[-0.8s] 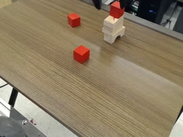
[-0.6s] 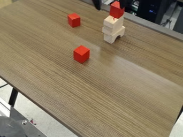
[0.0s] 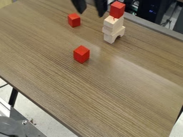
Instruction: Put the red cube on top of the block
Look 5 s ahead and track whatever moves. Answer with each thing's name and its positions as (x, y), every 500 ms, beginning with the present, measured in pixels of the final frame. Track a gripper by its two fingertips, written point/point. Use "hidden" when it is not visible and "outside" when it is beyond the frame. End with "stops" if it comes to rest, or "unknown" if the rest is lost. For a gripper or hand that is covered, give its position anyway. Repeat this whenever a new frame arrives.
red cube: (81, 54) (81, 54) (81, 54) (81, 54) (81, 54) (82, 50) (93, 32) (100, 18) (103, 14) (105, 10) (107, 9)
black robot gripper: (81, 13)/(101, 17) (77, 28)/(94, 35) (75, 40)/(90, 49) (75, 43)/(90, 53) (72, 48)/(87, 57) (74, 47)/(87, 55) (85, 32)/(98, 37) (91, 19)/(105, 23) (94, 14)/(108, 18) (97, 11)/(110, 15) (99, 9)/(113, 13)

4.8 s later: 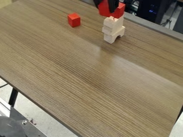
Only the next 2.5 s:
red cube: (106, 8) (108, 10) (110, 12) stops
black robot gripper: (98, 9)/(112, 13) (100, 10)/(114, 15) (102, 12)/(115, 17) (104, 13)/(116, 18) stops

